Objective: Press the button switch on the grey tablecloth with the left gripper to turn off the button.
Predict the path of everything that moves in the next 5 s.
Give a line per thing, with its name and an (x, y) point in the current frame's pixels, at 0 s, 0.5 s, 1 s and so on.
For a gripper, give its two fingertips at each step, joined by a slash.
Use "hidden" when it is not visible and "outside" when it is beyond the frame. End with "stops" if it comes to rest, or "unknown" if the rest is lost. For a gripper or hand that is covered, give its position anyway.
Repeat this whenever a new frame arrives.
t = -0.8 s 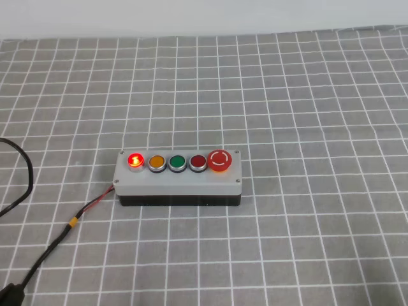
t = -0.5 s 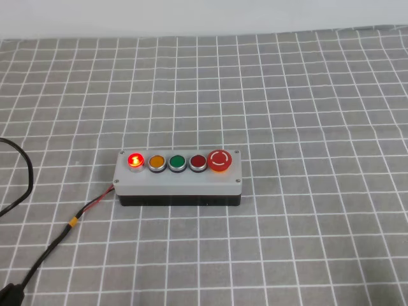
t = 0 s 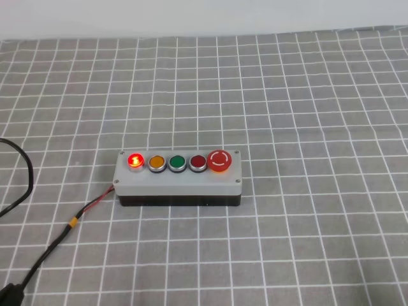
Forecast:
left gripper: (11, 284)/(20, 286) (8, 275)/(16, 277) (5, 266)/(12, 268) (2, 258)/(8, 259) outside outside outside outside (85, 163)/(91, 163) (117, 160)/(122, 160) (130, 157)/(135, 156)

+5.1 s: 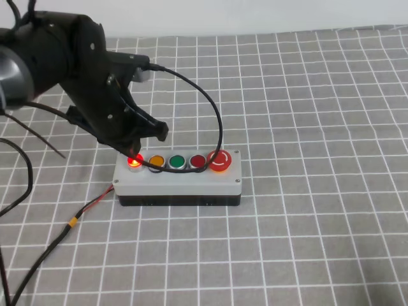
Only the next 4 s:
left gripper: (131, 156)/(135, 156) (131, 159)/(135, 158) (120, 138)/(125, 138) (84, 71)/(92, 71) outside outside (4, 282)/(11, 282) (3, 276)/(11, 276) (1, 279)/(6, 280)

